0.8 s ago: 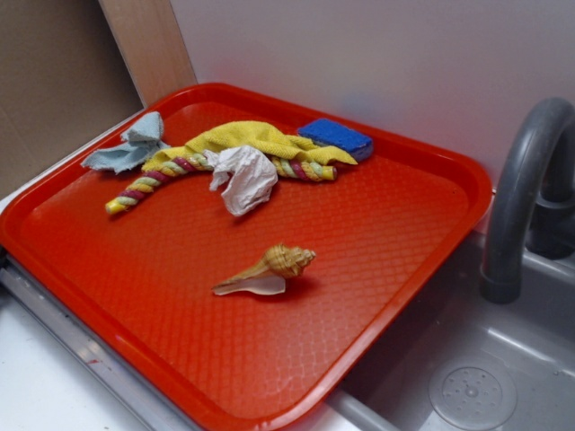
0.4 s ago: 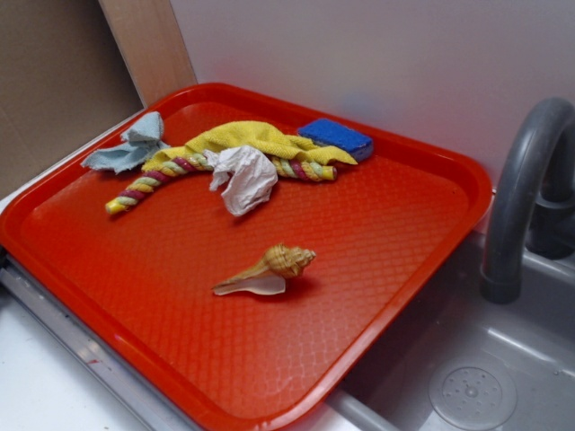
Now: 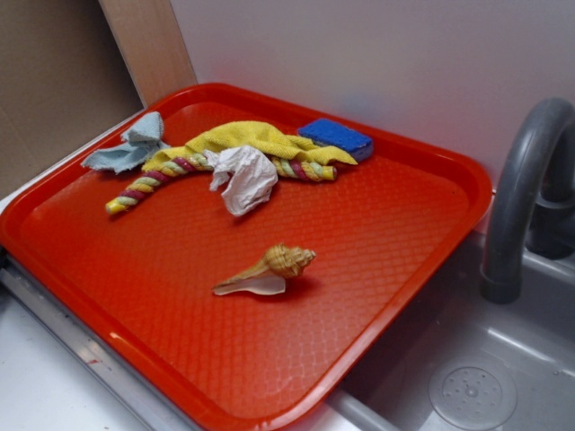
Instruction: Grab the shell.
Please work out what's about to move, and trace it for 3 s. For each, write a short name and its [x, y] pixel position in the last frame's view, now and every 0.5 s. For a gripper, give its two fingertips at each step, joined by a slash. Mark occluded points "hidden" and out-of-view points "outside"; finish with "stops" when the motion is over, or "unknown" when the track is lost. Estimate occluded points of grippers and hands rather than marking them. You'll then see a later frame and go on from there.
tan spiral seashell: [269, 271] [269, 271] [269, 271] [269, 271] [269, 271] [252, 273] [214, 252]
robot's right gripper: outside [114, 33]/[85, 78] [233, 151]/[208, 197] [288, 231]/[265, 278] [318, 262]/[295, 306] [305, 276]/[291, 308] [263, 235]/[252, 267]

